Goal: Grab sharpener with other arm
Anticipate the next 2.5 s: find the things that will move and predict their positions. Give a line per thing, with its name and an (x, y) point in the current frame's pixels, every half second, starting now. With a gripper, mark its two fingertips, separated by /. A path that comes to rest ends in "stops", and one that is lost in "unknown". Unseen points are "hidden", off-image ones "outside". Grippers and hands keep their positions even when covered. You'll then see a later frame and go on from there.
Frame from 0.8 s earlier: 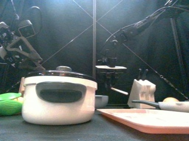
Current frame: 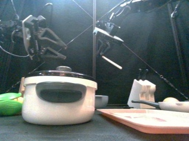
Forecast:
white sharpening rod with dark handle: (110, 61) (113, 46) (117, 48) (120, 49) stops
left gripper: (66, 47)/(66, 58) (92, 48)/(87, 58) (106, 52)/(101, 60) (121, 53)/(114, 60) (126, 54)/(121, 58) (126, 56)/(123, 57)
right gripper: (100, 55)/(102, 55) (105, 36)/(107, 37) (110, 36)/(112, 37) (113, 35)/(116, 37) stops

